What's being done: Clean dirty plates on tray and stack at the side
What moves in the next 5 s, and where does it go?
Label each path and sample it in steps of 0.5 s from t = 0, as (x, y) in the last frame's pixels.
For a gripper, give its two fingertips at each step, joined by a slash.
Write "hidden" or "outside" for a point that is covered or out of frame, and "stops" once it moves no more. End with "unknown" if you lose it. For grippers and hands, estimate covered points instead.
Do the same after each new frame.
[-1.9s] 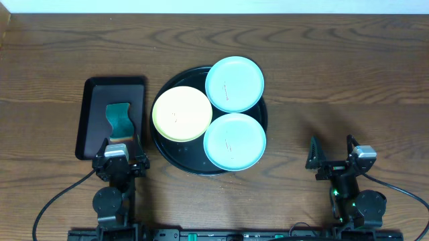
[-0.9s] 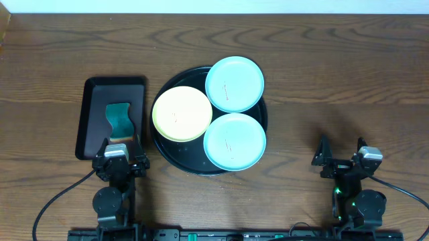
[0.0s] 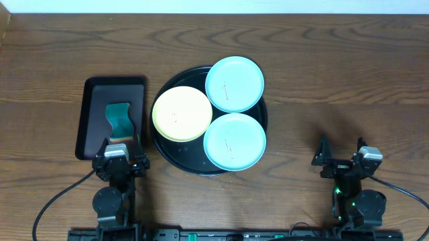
robot's left gripper: (108, 139)/(136, 136) (108, 139)/(136, 136) (108, 139)/(136, 136) (108, 139)/(136, 136) (105, 139)/(133, 135) (84, 116)/(116, 111) (82, 98)/(115, 98) (108, 92)/(137, 93) (103, 95)/(132, 92) (78, 103)/(107, 94) (78, 103)/(107, 94)
robot's right gripper: (324, 134)/(359, 139) (324, 134)/(359, 139) (324, 134)/(359, 139) (332, 132)/(368, 139) (334, 129)/(372, 134) (340, 103)/(386, 102) (323, 66)/(364, 61) (306, 65)/(341, 61) (269, 72)/(293, 73) (220, 95)/(232, 96) (208, 107)/(217, 107)

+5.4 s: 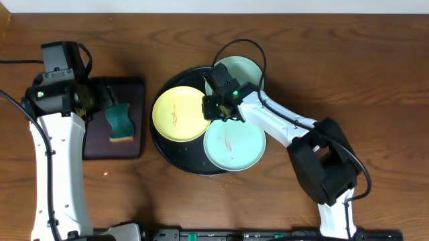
green sponge: (120, 122) (120, 122) (120, 122) (120, 122) (121, 122) (129, 114) (143, 99) (162, 105) (179, 112) stops
robot's left gripper: (78, 103)/(107, 94) (78, 103)/(106, 93) (91, 111)/(116, 104) (115, 123)/(129, 119) (121, 123)/(122, 122) (113, 113)/(115, 113) (136, 94)/(138, 94) (165, 110)/(167, 109) (179, 111)/(181, 111) (172, 115)/(173, 115) (179, 113)/(181, 113)

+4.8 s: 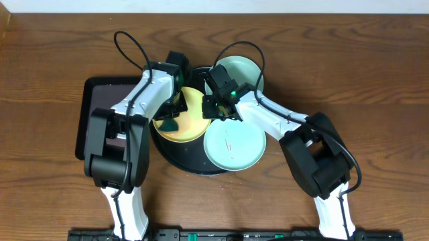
green sponge: (171, 116) (184, 114) (171, 117) (178, 110) (150, 91) (124, 84) (113, 88) stops
yellow plate: (182, 114) (182, 114) (182, 114) (182, 114) (181, 117) (184, 108) (190, 89) (196, 80) (198, 83) (198, 88) (290, 72)
robot's left gripper: (166, 117)/(167, 116) (189, 112)/(190, 111) (167, 118)/(168, 117) (189, 111)/(190, 110) (148, 84)/(150, 83) (107, 87)/(109, 86) (108, 88)/(109, 87) stops
robot's right gripper: (210, 111)/(210, 111) (211, 111)/(211, 111) (210, 111)/(210, 111) (210, 111)/(210, 111) (209, 111)/(209, 111) (211, 103)/(211, 103) (215, 83)/(215, 83) (212, 76)/(212, 76) (210, 86)/(210, 86) (230, 76)/(230, 76) (324, 74)/(324, 74)

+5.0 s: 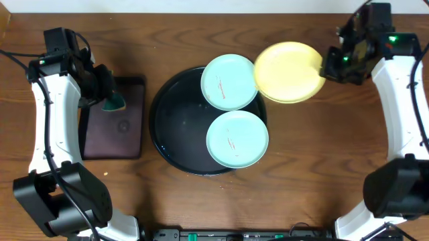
green sponge: (112, 90) (112, 90) (112, 90) (114, 90) (116, 91) (117, 91) (120, 91) (138, 97) (174, 116) (184, 131) (193, 128)
yellow plate: (290, 72) (299, 99) (296, 105) stops
light blue plate: (237, 139) (237, 139) (237, 139) (237, 139) (237, 139) (224, 135) (198, 127) (190, 131) stops
robot's left gripper: (108, 91)/(110, 90) (108, 91)/(110, 90) (107, 89)/(109, 89) (112, 90)/(114, 89) (114, 90)/(116, 89) (113, 90)/(115, 90) (116, 90)/(118, 89) (135, 95)/(137, 94) (176, 118)/(178, 117) (181, 134)/(183, 133) (197, 127)/(198, 127)
robot's right gripper: (324, 74)/(324, 74) (329, 101)/(329, 101) (320, 114)/(331, 115) (279, 108)/(295, 108) (257, 133)/(268, 133) (262, 136)/(262, 136) (222, 122)/(222, 122) (219, 129)/(219, 129) stops

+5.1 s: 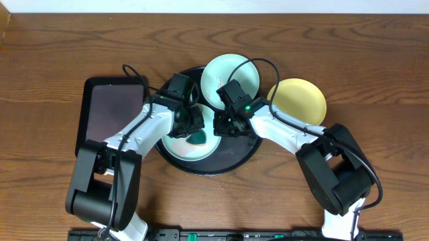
green sponge: (194, 128) (192, 126) (190, 124) (190, 127) (193, 137) (174, 126) (142, 96) (108, 100) stops
light blue plate: (191, 132) (191, 132) (190, 132) (190, 133) (190, 134) (189, 131) (188, 129) (194, 116) (203, 94) (200, 75) (199, 91)
robot's left gripper: (195, 127)/(196, 127) (175, 140)/(177, 139) (189, 128)/(190, 127) (174, 128)/(176, 127) (195, 137)/(197, 136) (170, 124)/(172, 123) (132, 90)/(134, 89) (97, 100)/(98, 99) stops
robot's right gripper: (219, 130)/(219, 130) (218, 130)/(218, 130) (218, 130)/(218, 130) (218, 130)/(218, 130) (219, 130)/(219, 130) (218, 130)/(218, 130) (215, 124)/(215, 124) (223, 98)/(223, 98) (224, 84)/(224, 84) (225, 67)/(225, 67) (223, 74)/(223, 74)

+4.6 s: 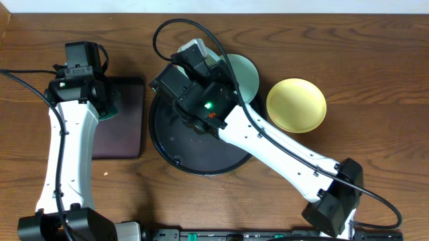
green sponge: (106, 101) (106, 101) (106, 102) (107, 104) (108, 104) (108, 104) (109, 103) (110, 103) (119, 101) (141, 97) (175, 103)
light blue plate: (199, 72) (199, 95) (232, 81) (298, 93) (296, 104) stops
light blue plate: (230, 82) (230, 82) hidden (230, 82) (230, 82) (230, 82) (230, 82) (228, 83) (219, 93) (209, 109) (208, 112)
robot's left gripper: (97, 100)/(98, 99) (97, 100)/(98, 99) (97, 101)/(99, 100) (99, 103)/(101, 102) (100, 104)/(102, 103) (100, 102)/(101, 101) (101, 102)/(103, 101) (102, 102)/(103, 101) (110, 101)/(112, 100) (136, 94)/(137, 93) (174, 99)/(176, 98)
robot's right gripper: (225, 65)/(225, 65) (225, 80)/(225, 80) (268, 73)/(268, 73) (330, 95)/(330, 95) (322, 102)/(332, 104) (292, 59)/(308, 61) (254, 63)/(269, 62) (252, 75)/(252, 75) (246, 85)/(246, 85) (237, 106)/(237, 106) (235, 108)/(235, 108)

